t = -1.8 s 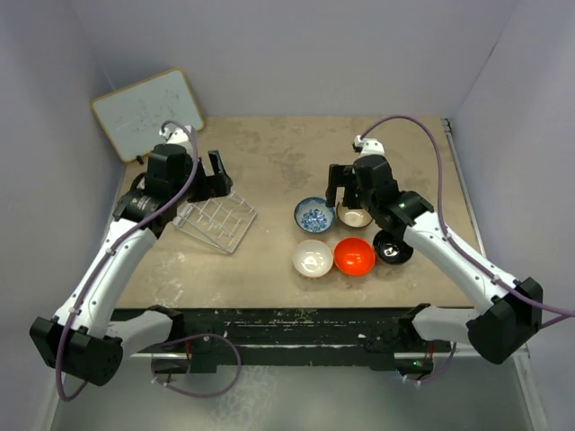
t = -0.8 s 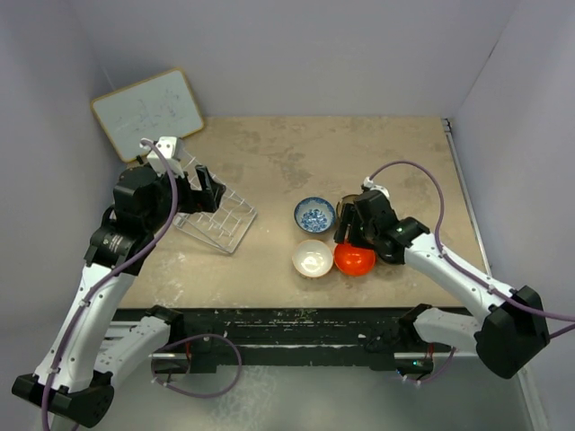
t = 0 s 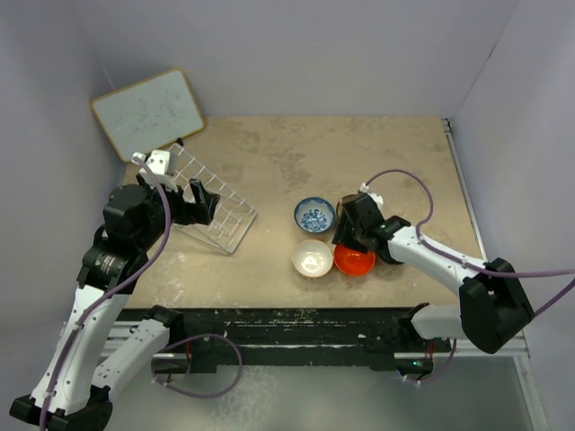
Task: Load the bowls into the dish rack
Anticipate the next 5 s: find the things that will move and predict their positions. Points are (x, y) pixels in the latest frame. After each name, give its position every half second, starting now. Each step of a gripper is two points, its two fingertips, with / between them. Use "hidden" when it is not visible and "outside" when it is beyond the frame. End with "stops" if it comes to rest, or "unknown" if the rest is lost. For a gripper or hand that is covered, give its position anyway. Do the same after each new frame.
orange bowl: (354, 257) (354, 257) (357, 253) (356, 247) (322, 222) (271, 205) (233, 206) (225, 211) (223, 213) (221, 214) (228, 206)
robot's left gripper: (184, 190)/(217, 195) (183, 192)/(217, 198) (183, 193)/(216, 198) (182, 193)/(216, 197) (173, 185)/(209, 189) (155, 179)/(193, 183) (153, 184)/(192, 187) (151, 187)/(190, 190) (151, 187)/(190, 191) (151, 189)/(189, 193) (152, 192)/(190, 195)
robot's right gripper: (334, 240)/(349, 245) (338, 240)/(345, 243) (335, 243)/(343, 246) (342, 243)/(342, 243) (331, 222)/(331, 222) (259, 202)/(259, 202) (232, 204)/(232, 204) (229, 203)/(229, 203) (228, 207)/(228, 207) (223, 207)/(223, 207) (233, 197)/(233, 197)

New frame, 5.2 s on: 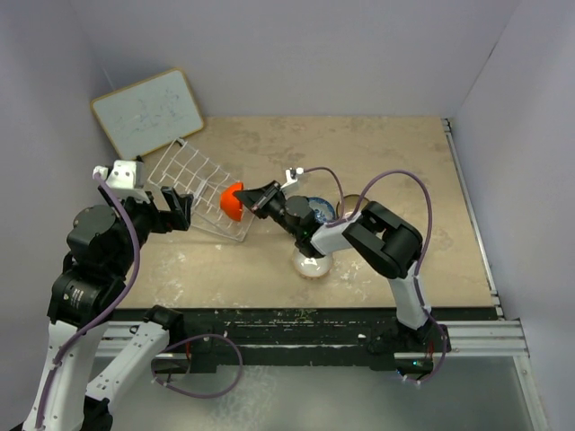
orange bowl: (233, 201) (238, 203) (236, 203) (237, 206) (239, 207) (238, 207) (237, 210) (234, 214) (234, 210) (248, 185) (240, 192)
robot's left gripper: (152, 192)/(190, 195) (152, 191)/(191, 195) (155, 191)/(193, 194) (156, 191)/(194, 194) (157, 191)/(195, 195) (166, 186)/(203, 192) (167, 182)/(204, 190) (169, 187)/(205, 197) stops
robot's right gripper: (236, 192)/(236, 192) (238, 192)/(238, 192) (240, 195)/(240, 195) (240, 198)/(240, 198) (241, 201)/(241, 201) (241, 188)/(241, 188) (242, 202)/(242, 202) (238, 205)/(238, 205) (239, 203)/(239, 203) (253, 172)/(253, 172) (249, 184)/(249, 184)

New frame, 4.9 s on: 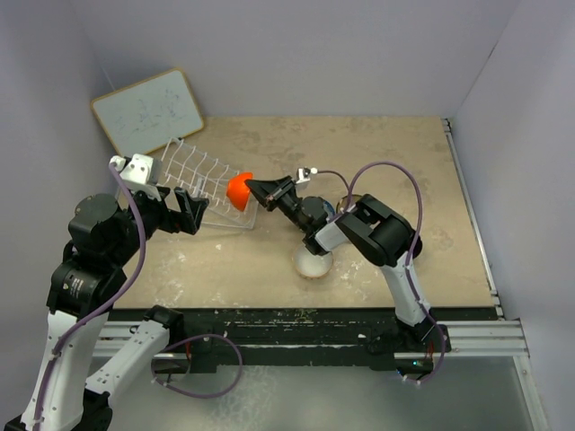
orange bowl: (240, 191) (242, 196) (244, 199) (250, 203) (275, 196) (278, 192) (279, 191) (278, 189) (278, 188) (279, 195) (284, 196)
robot's left gripper: (171, 188)/(207, 199) (174, 189)/(209, 199) (176, 188)/(211, 198) (178, 188)/(212, 198) (178, 189)/(213, 198) (178, 188)/(213, 198) (165, 190)/(202, 198) (160, 191)/(198, 200) stops
robot's right gripper: (247, 181)/(247, 181) (249, 189)/(249, 189) (249, 190)/(249, 192) (254, 193)/(253, 198) (254, 191)/(254, 196) (253, 166)/(261, 173) (258, 192)/(275, 190) (265, 195)/(279, 188) (260, 184)/(274, 176) (261, 187)/(271, 182) (266, 197)/(270, 196)

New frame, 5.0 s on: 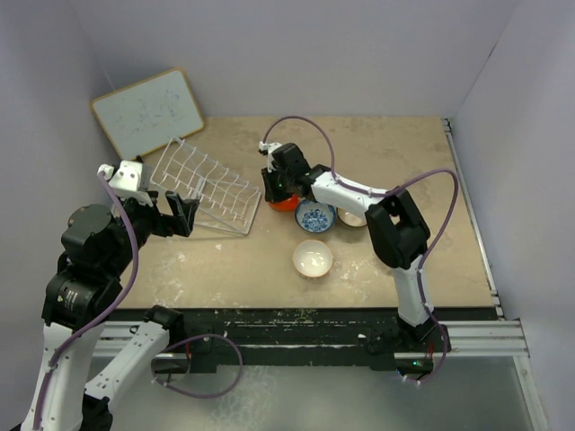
orange bowl: (284, 196) (274, 189) (243, 197) (241, 203) (240, 201) (243, 208) (254, 210) (270, 209) stops
robot's right gripper: (267, 198)/(270, 197) (259, 188)/(260, 188) (240, 191)/(241, 192) (241, 195)/(241, 195) (240, 193)/(240, 193) (239, 193)/(239, 196) (238, 194)/(238, 197) (240, 195)/(240, 198) (245, 188)/(257, 194) (283, 213)/(302, 210) (297, 234)/(314, 227)

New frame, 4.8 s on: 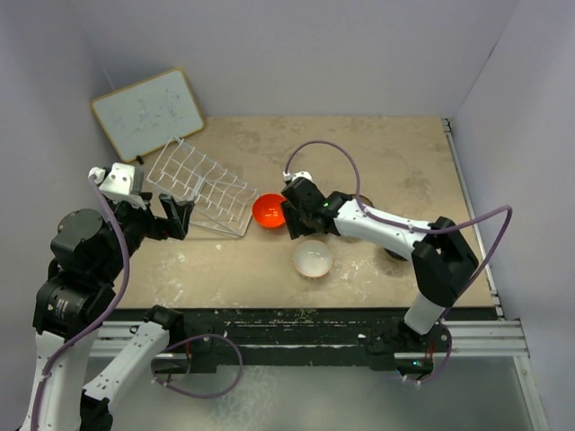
orange bowl: (270, 210) (270, 210) (270, 210) (270, 210) (270, 210) (270, 210) (270, 210) (272, 212) (275, 212) (259, 203) (236, 194)
robot's right gripper: (295, 231)/(313, 224) (302, 229)/(314, 223) (310, 197)/(313, 196) (310, 179)/(312, 178) (318, 175)/(322, 174) (301, 176)/(318, 170) (245, 211)/(260, 196) (257, 226)/(265, 218) (261, 224)/(267, 219) (251, 213)/(251, 213) (234, 198)/(234, 198)

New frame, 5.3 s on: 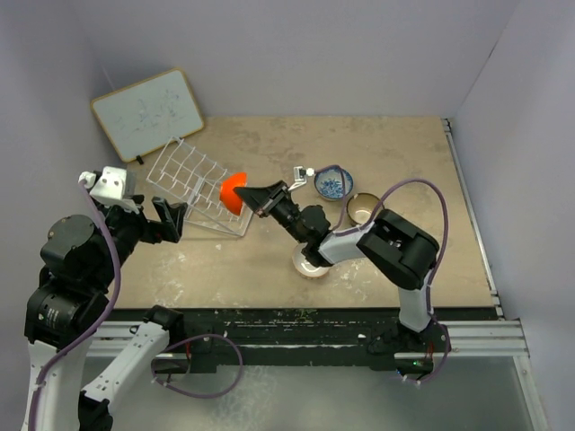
orange bowl: (234, 193) (237, 196) (236, 198) (240, 203) (242, 208) (243, 214) (237, 207) (235, 199) (233, 198) (231, 197) (241, 162)
robot's left gripper: (145, 195)/(185, 203) (145, 195)/(185, 203) (145, 195)/(185, 203) (147, 196)/(187, 205) (149, 197)/(189, 206) (151, 196)/(190, 205) (155, 194)/(194, 203) (154, 194)/(193, 203) (157, 194)/(195, 203) (152, 196)/(191, 204) (149, 199)/(189, 207)
robot's right gripper: (236, 188)/(236, 188) (240, 189)/(240, 189) (240, 190)/(240, 191) (242, 194)/(242, 194) (245, 200)/(245, 200) (247, 204)/(247, 204) (243, 196)/(243, 196) (251, 160)/(251, 160) (242, 175)/(242, 175) (235, 187)/(235, 187) (242, 153)/(242, 153)

